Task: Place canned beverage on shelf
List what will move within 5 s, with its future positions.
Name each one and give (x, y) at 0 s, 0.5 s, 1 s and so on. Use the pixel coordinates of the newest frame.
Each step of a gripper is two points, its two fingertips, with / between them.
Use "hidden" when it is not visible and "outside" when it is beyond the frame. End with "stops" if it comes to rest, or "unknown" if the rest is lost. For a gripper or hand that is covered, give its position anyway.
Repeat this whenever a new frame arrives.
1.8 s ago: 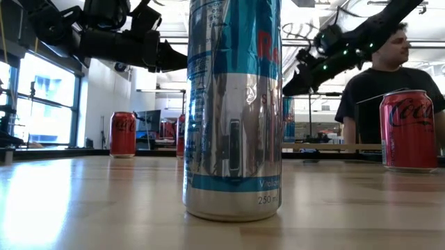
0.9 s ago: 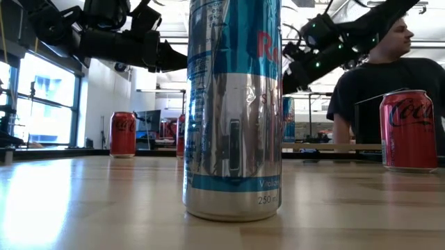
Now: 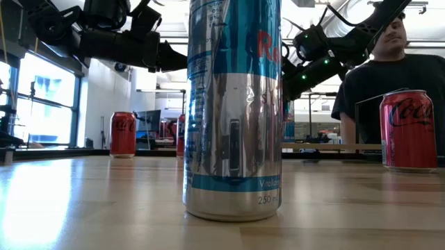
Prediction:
red Coca-Cola can: (408, 131) (408, 131) (408, 131) (408, 131) (408, 131) (408, 131) (407, 132) (396, 123) (343, 92) (319, 108) (314, 122)
robot's right gripper: (260, 103)/(260, 103) (261, 101)/(261, 101) (260, 98)/(260, 98) (281, 71)/(281, 71) (362, 71)/(361, 75) (409, 87)/(403, 94) (403, 100)/(393, 104) (395, 104)/(388, 107) (327, 56)/(336, 62) (314, 97)/(322, 97) (307, 105)/(316, 106)

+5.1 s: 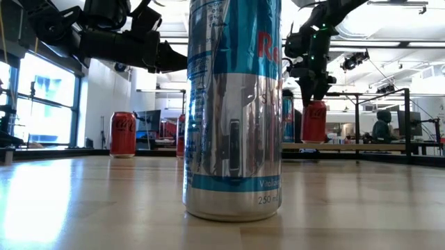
robot's left gripper: (197, 63)/(197, 63) (197, 63)/(197, 63) (197, 63)/(197, 63) (199, 59)/(199, 59) (199, 59)/(199, 59) (197, 62)/(197, 62) (202, 71)/(202, 71) (194, 73)/(197, 69) (186, 90)/(194, 86) (190, 113)/(198, 111) (188, 110)/(197, 109)
robot's right gripper: (306, 105)/(315, 106) (305, 100)/(314, 99) (306, 67)/(307, 67) (307, 47)/(307, 47) (308, 42)/(308, 42) (303, 50)/(303, 51) (295, 60)/(295, 61) stops

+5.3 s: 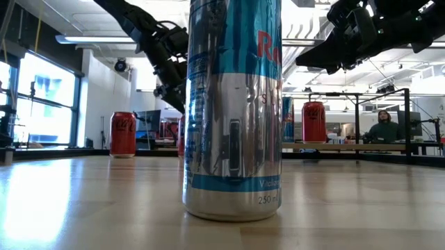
orange Fanta can: (190, 136) (186, 136) (186, 136) (186, 136) (186, 136) (186, 136) (186, 136) (188, 131) (191, 122) hidden hidden
robot's left gripper: (185, 112)/(194, 111) (186, 117)/(195, 116) (181, 110)/(190, 108) (179, 113)/(189, 109) (180, 113)/(190, 109) (178, 115)/(189, 112) (180, 121)/(192, 119) (186, 124)/(195, 122) (186, 112)/(195, 108) (210, 96)/(221, 85) (238, 104)/(255, 92)

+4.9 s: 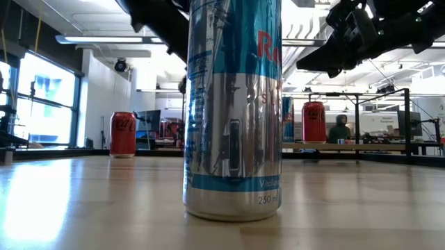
robot's left gripper: (233, 99)/(249, 86) (249, 109)/(267, 97) (252, 109)/(270, 94) (254, 103)/(272, 87) (241, 83)/(252, 73) (223, 97)/(228, 94) (233, 117)/(235, 115) (241, 108)/(241, 108) stops
robot's right gripper: (297, 65)/(297, 65) (295, 71)/(295, 72) (294, 73)/(294, 74) (295, 75)/(295, 75) (294, 70)/(293, 76) (287, 84)/(287, 84) (268, 105)/(268, 105) (288, 80)/(288, 80) (275, 73)/(274, 84) (258, 88)/(265, 100) (253, 100)/(259, 110)

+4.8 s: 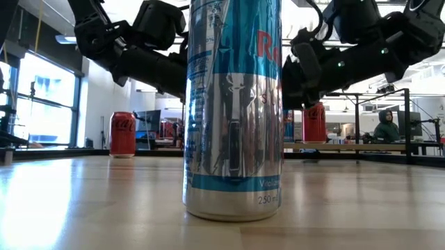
orange Fanta can: (268, 134) (295, 110) (323, 84) (337, 99) (331, 112) (329, 120) (331, 119) (331, 119) (332, 119) (341, 121) (343, 121)
robot's right gripper: (254, 96)/(262, 106) (259, 84)/(258, 95) (317, 56)/(316, 61) (323, 76)/(330, 78) (315, 95)/(321, 97) (313, 101)/(323, 103) (312, 83)/(324, 86) (314, 82)/(314, 82) (323, 105)/(323, 105) (338, 106)/(338, 106) (330, 101)/(330, 101)

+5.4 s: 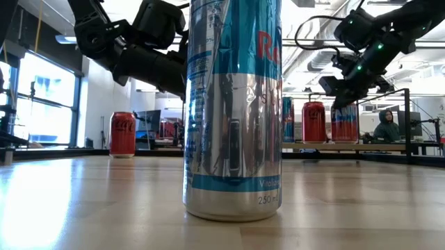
robot's left gripper: (243, 103)/(243, 102) (243, 103)/(243, 103) (243, 103)/(243, 103) (243, 103)/(243, 103) (242, 106)/(242, 106) (241, 107)/(241, 107) (241, 107)/(241, 107) (241, 107)/(241, 107) (241, 107)/(241, 107) (239, 113)/(239, 112) (239, 113)/(239, 113)
robot's right gripper: (336, 107)/(336, 107) (344, 106)/(344, 106) (357, 107)/(357, 107) (357, 103)/(357, 103) (349, 109)/(349, 109) (352, 95)/(352, 95) (380, 73)/(380, 73) outside outside outside outside

